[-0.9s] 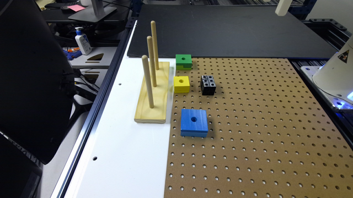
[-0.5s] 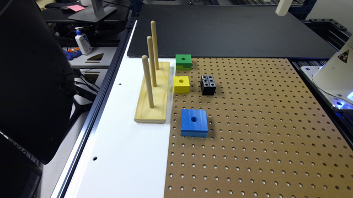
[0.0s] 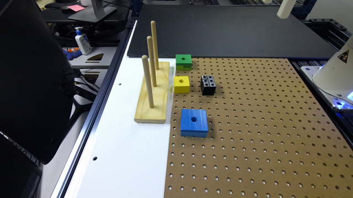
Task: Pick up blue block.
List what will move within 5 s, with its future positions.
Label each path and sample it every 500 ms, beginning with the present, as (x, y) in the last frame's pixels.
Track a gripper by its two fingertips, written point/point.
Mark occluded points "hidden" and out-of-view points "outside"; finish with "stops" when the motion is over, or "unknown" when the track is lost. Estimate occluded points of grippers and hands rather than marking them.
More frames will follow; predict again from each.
white robot gripper: (282, 17)/(267, 2) (270, 26)/(255, 8) (257, 34)/(244, 15) (254, 43)/(240, 21) (256, 51)/(241, 26) (246, 63)/(232, 37) (234, 86)/(224, 59) (226, 104)/(218, 77) (217, 111)/(210, 85) (210, 116)/(204, 89) (204, 123)/(199, 97)

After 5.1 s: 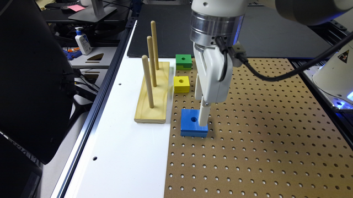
blue square block: (194, 123) (194, 123) (194, 124) (194, 124) (194, 124) (194, 125) (194, 125) (194, 120) (196, 110) (200, 95) (205, 76)
white robot gripper: (202, 125)/(198, 98) (200, 134)/(196, 107) (190, 141)/(189, 112) (190, 141)/(189, 112) (190, 141)/(189, 113) (190, 140)/(189, 115) (190, 139)/(189, 114) (191, 135)/(189, 110) (191, 124)/(189, 99) (195, 110)/(191, 83) (201, 91)/(196, 63)

